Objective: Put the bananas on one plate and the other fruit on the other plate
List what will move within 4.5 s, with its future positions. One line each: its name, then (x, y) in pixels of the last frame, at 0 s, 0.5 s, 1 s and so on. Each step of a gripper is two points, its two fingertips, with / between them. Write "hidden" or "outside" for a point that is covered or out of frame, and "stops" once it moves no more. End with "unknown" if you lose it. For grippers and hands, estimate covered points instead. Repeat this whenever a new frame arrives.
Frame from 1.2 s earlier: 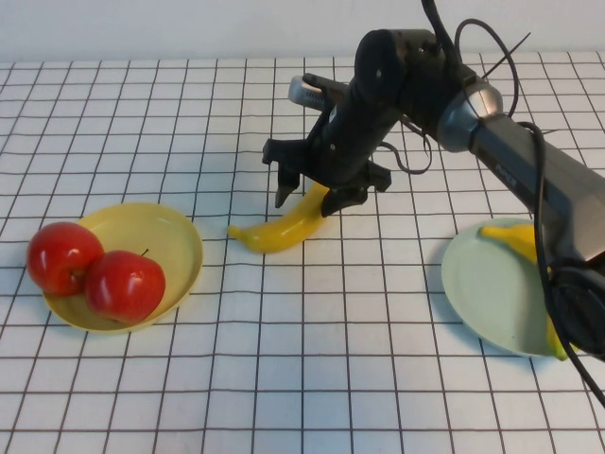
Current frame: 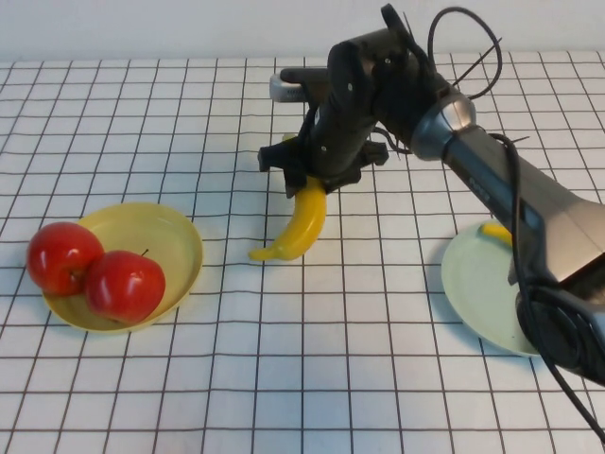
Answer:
yellow banana: (303, 205) (371, 216) (475, 257) (518, 278) (513, 281) (509, 285) stops
robot's right gripper: (300, 187)/(328, 186) (326, 168)/(355, 162) (497, 236)/(529, 223) (493, 272)/(527, 257) (525, 194)/(532, 192) outside outside outside outside outside

